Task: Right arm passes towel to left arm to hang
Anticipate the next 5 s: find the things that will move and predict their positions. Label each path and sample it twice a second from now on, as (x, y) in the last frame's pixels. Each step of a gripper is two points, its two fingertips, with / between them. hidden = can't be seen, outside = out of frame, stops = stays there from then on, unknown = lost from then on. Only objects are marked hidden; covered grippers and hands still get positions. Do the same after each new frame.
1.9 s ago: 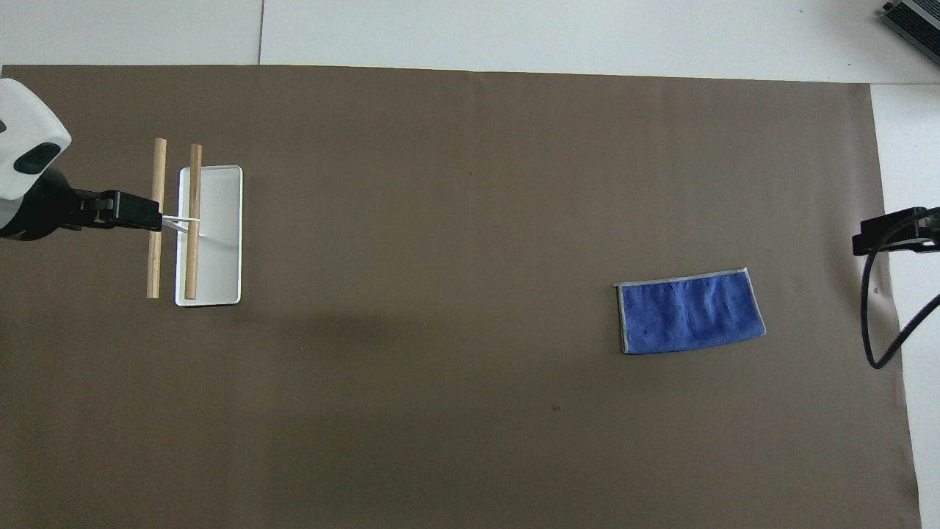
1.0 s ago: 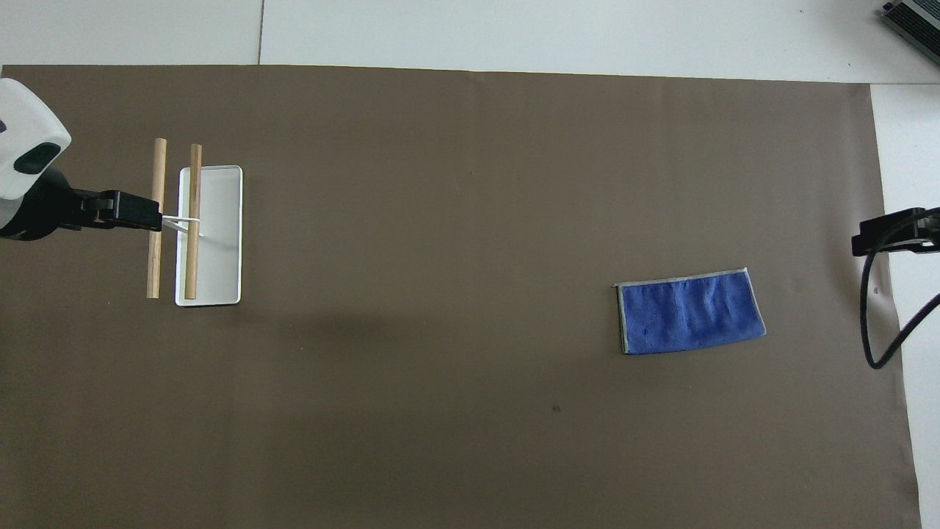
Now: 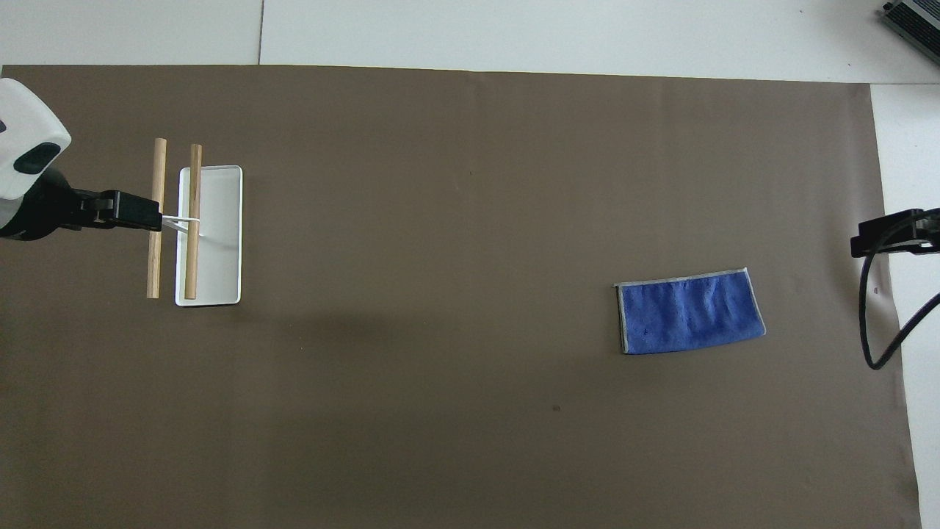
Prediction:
blue towel: (690, 312) (690, 312) (690, 312) (690, 312) (690, 312) (690, 312) (689, 303) (696, 270) (682, 233) (591, 201) (490, 182)
robot's right gripper: outside/(860, 247) (916, 240)/(834, 239) (818, 248)/(753, 256) (763, 273)/(710, 284) (736, 284)/(687, 293) (731, 293)/(686, 300) (713, 291)/(707, 292) (722, 243)/(720, 243) (679, 196)/(677, 195) (590, 176)/(589, 173) (510, 152)/(510, 148)

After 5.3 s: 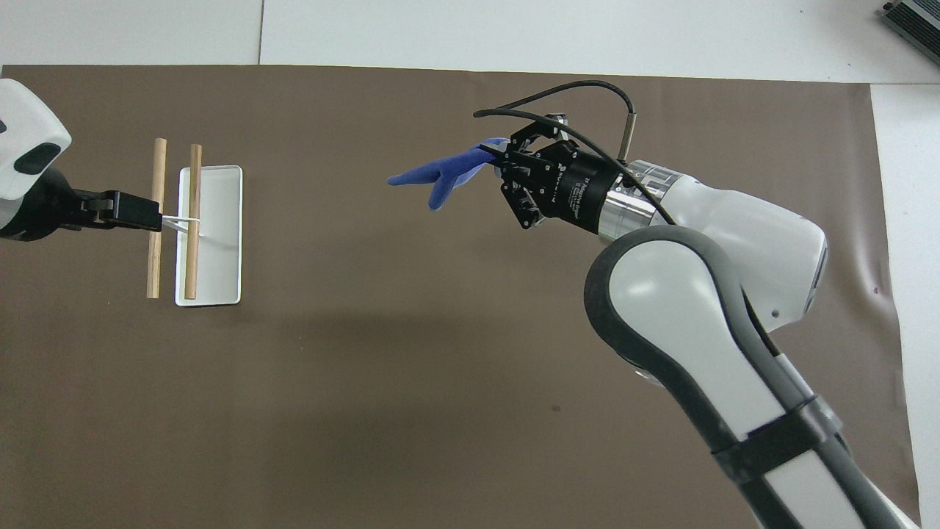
blue towel: (449, 172) (426, 176) (424, 177) (400, 188) (384, 195) (379, 199) (377, 200) (379, 198) (342, 197) (336, 201) (238, 201)
robot's left gripper: (153, 221)/(78, 220) (150, 217)/(75, 224) (175, 187)/(118, 232) (247, 144)/(233, 216) (297, 143)/(302, 215) (332, 149)/(339, 216) (338, 158)/(342, 202) (339, 177)/(339, 179) (339, 174)/(338, 175) (312, 161)/(311, 162) (206, 162)/(206, 164)
robot's right gripper: (482, 152)/(482, 149) (463, 156)/(464, 153) (458, 159)/(459, 156) (433, 172)/(434, 170) (425, 177)/(426, 174) (413, 186)/(414, 183) (413, 186)/(414, 183) (414, 185)/(415, 182) (437, 198)/(443, 152) (541, 196)/(516, 161) (592, 174)/(548, 163)

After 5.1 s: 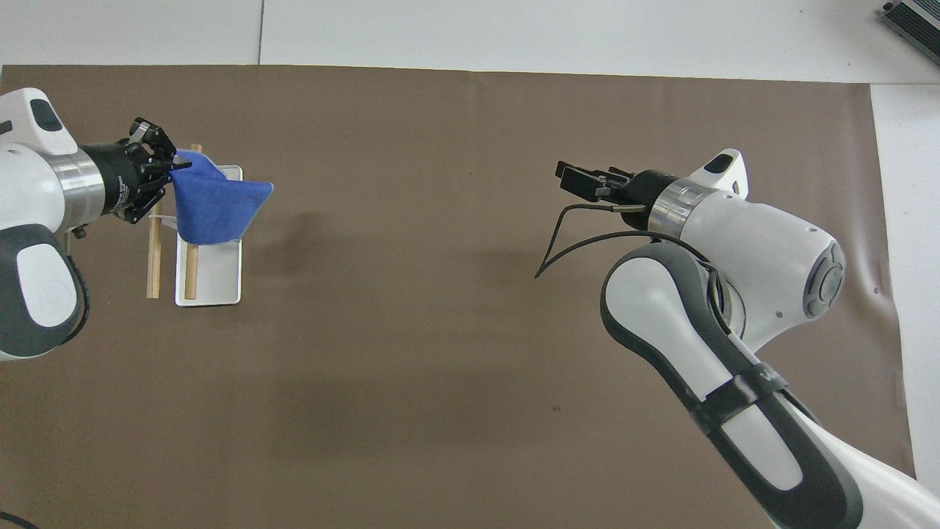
blue towel: (216, 201) (158, 197) (152, 201) (159, 206) (167, 205) (173, 205) (176, 204) (183, 205) stops
robot's left gripper: (184, 162)/(183, 163) (94, 155)/(94, 157) (80, 170)/(79, 171) (84, 169)/(84, 170) (97, 158)/(96, 159) (127, 158)/(126, 159) (119, 155)/(118, 157) (100, 136)/(90, 160) (98, 129)/(82, 167) (100, 165)/(69, 195) (110, 204)/(65, 226)
robot's right gripper: (606, 172)/(559, 166) (669, 170)/(617, 183) (715, 167)/(657, 181) (768, 181)/(699, 184) (851, 201)/(771, 193) outside/(857, 231) outside/(860, 248) outside/(859, 252) (939, 263)/(854, 248) (935, 263)/(850, 249) outside/(856, 259)

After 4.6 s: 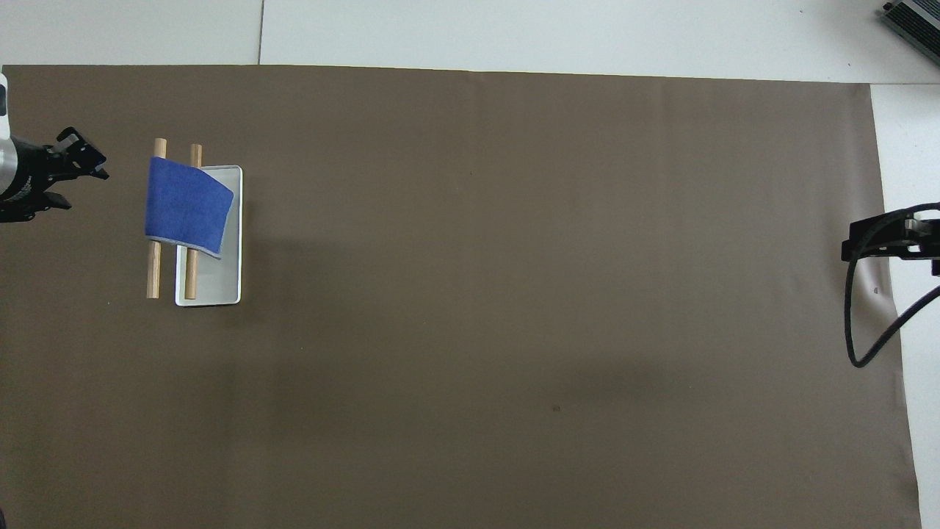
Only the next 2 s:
robot's left gripper: (97, 172)/(61, 200) (112, 217)/(64, 237) (96, 231)/(26, 246) (83, 226)/outside (85, 200)/outside

